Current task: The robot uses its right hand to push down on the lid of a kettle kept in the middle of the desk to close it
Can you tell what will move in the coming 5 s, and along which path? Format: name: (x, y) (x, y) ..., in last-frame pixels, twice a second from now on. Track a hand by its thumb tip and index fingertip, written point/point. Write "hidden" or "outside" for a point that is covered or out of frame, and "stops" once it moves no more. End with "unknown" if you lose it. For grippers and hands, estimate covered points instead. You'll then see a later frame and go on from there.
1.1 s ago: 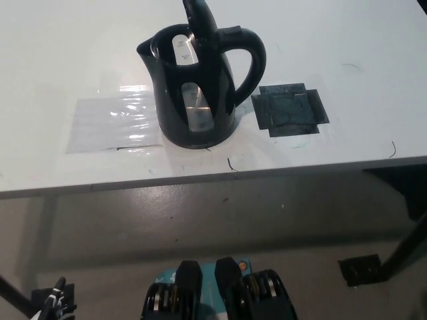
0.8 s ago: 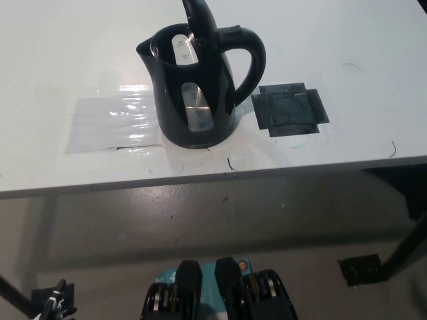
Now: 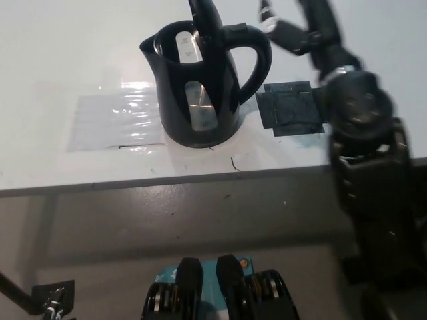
black kettle lid: (206, 15) (189, 13) (177, 25) (181, 21) hidden hidden (186, 37) (184, 40) stops
left robot hand: (61, 289)/(74, 319) (72, 309)/(81, 319) (73, 315)/(83, 319) (80, 318)/(90, 319) (83, 312)/(94, 319) (85, 308)/(96, 319) (85, 306)/(95, 319) (88, 299)/(96, 316) (89, 296)/(97, 315) (89, 299)/(96, 317) (86, 300)/(93, 318)
right robot hand: (264, 0)/(290, 0) (216, 6)/(225, 0) (204, 5)/(218, 0) (182, 0)/(199, 0) outside (129, 2)/(145, 0) (131, 12)/(141, 0) (135, 20)/(144, 0) (142, 18)/(154, 0) (155, 0)/(177, 0) outside

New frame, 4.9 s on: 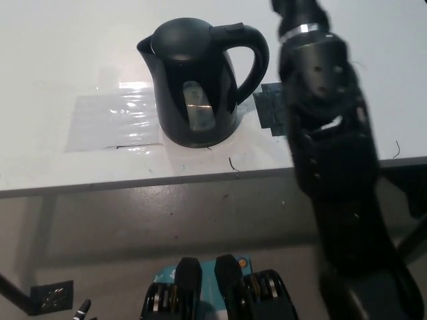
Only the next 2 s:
black kettle lid: (181, 39) (184, 40) (174, 44) (184, 41) (182, 42)
left robot hand: (88, 301)/(95, 319) (76, 299)/(85, 316) (63, 292)/(75, 309) (61, 289)/(77, 317) (63, 271)/(79, 299)
right robot hand: outside (362, 112)/(396, 43) (379, 211)/(394, 162) (381, 245)/(390, 207) (386, 273)/(407, 261)

